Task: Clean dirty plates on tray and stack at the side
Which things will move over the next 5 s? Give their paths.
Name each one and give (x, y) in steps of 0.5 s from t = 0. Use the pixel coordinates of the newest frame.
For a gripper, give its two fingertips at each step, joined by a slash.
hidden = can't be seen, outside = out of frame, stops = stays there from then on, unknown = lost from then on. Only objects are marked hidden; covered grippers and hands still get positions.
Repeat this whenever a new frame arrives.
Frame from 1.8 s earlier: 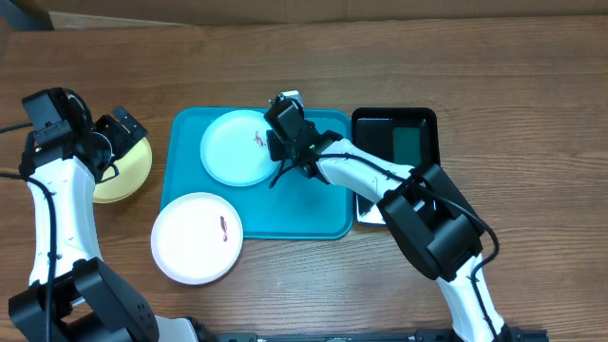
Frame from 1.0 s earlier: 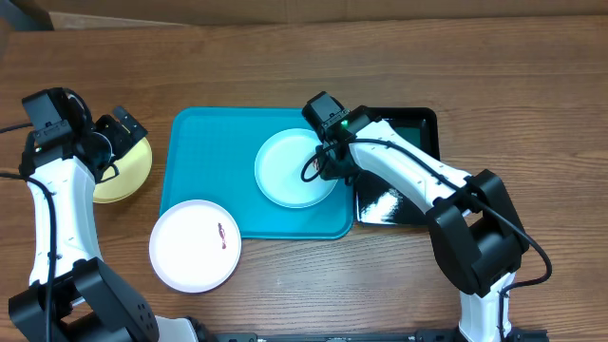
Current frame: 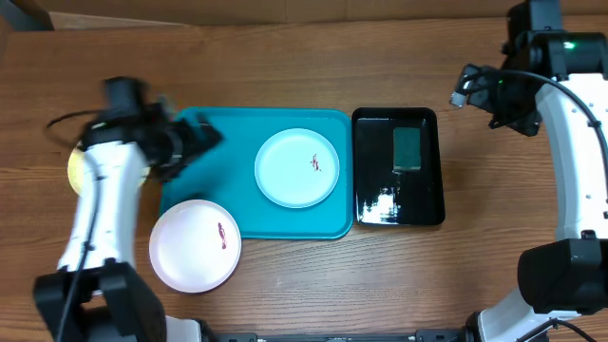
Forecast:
robot's left gripper: (186, 163)/(221, 137) (267, 141)/(297, 139) (246, 157)/(270, 151) (256, 173)/(263, 171) (250, 166)/(257, 165) stops
robot's right gripper: (456, 103)/(505, 123) (459, 102)/(508, 123) (459, 102)/(508, 123) (459, 102)/(508, 123) (459, 95)/(508, 116) (459, 95)/(507, 115) (437, 120)/(481, 135) (399, 139)/(432, 146) (393, 141)/(425, 144) (395, 144)/(425, 147) (395, 148)/(423, 151)

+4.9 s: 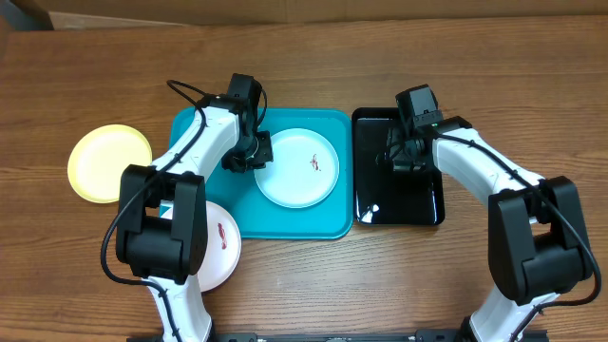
green sponge: (407, 150) (409, 154) (411, 157) (409, 158) (408, 154) (408, 149) (409, 148) (406, 149) (412, 143) stops
robot's right gripper: (395, 147)/(424, 150) (408, 151)/(412, 151) (415, 157)/(415, 157) (411, 158)/(411, 158) (408, 161)/(408, 161) (410, 145)/(410, 145) (410, 148)/(410, 148) (408, 152)/(408, 152) (419, 139)/(419, 139) stops

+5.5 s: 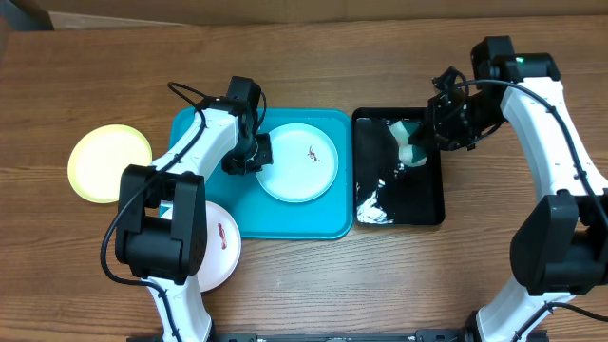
green sponge: (409, 143) (415, 143) (409, 142) (352, 139) (326, 141) (320, 146) (312, 149) (300, 155) (295, 162) (369, 150) (409, 149)
robot's right gripper: (412, 143)/(412, 143) (418, 143)/(418, 143) (415, 143)/(415, 143) (355, 141)/(355, 141) (330, 140)/(330, 140) (327, 151)/(327, 151) (319, 151)/(319, 151) (309, 157)/(309, 157) (293, 164)/(293, 164) (376, 133)/(376, 133) (409, 157)/(409, 157)

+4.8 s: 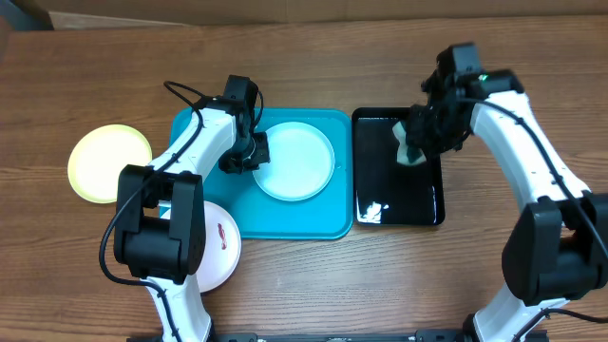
light blue plate: (294, 161) (294, 161) (294, 161) (294, 163) (288, 146) (295, 117) (320, 98) (365, 111) (383, 92) (383, 94) (327, 94)
green sponge: (409, 143) (408, 156) (407, 165) (407, 165) (407, 165) (407, 165) (407, 165) (407, 165) hidden hidden (407, 165)
robot's left gripper: (254, 167)/(254, 166) (254, 166)/(254, 166) (253, 166)/(255, 166) (260, 166)/(261, 166) (245, 143)/(245, 143) (244, 118)/(244, 118) (283, 93)/(283, 93) (334, 98)/(334, 98) (353, 84)/(353, 84) (354, 92)/(354, 92) (285, 85)/(285, 85)
robot's right gripper: (410, 144)/(410, 144) (403, 160)/(413, 162) (399, 127)/(430, 132) (467, 105)/(509, 127) (477, 104)/(519, 128) stops

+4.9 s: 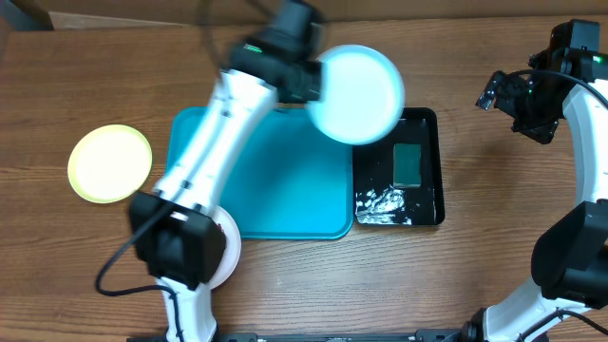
light blue plate: (354, 94) (150, 97) (113, 147) (104, 164) stops
pale pink plate: (195, 246) (195, 246) (195, 246) (195, 246) (195, 246) (195, 246) (197, 245) (204, 235) (217, 205) (261, 167) (278, 160)
robot's left gripper: (305, 88)/(305, 88) (119, 124)/(119, 124) (68, 198)/(68, 197) (82, 203)/(94, 170) (115, 199)/(147, 168) (137, 266)/(163, 235) (161, 277)/(172, 262) (172, 273)/(172, 273) (190, 242)/(190, 242) (223, 177)/(223, 177) (238, 181)/(248, 175)

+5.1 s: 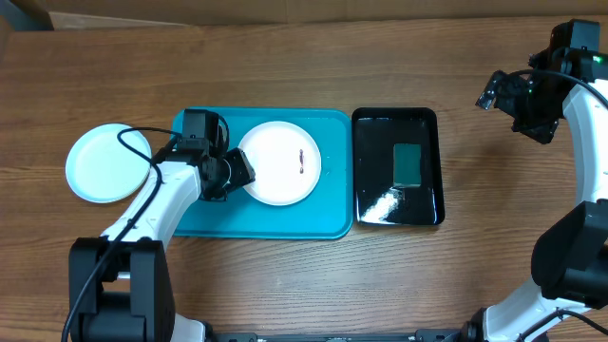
robot's left gripper: (233, 181)/(253, 171) (229, 175)/(243, 170) (241, 195)/(249, 192) stops
robot's right gripper: (477, 104)/(519, 128) (477, 104)/(519, 128) (477, 104)/(519, 128) (474, 109)/(515, 133) (419, 148)/(458, 157) (396, 163)/(429, 164) (398, 162)/(429, 162) (393, 164)/(423, 164) (395, 167)/(420, 168) (396, 168)/(419, 168) (408, 167)/(408, 167)

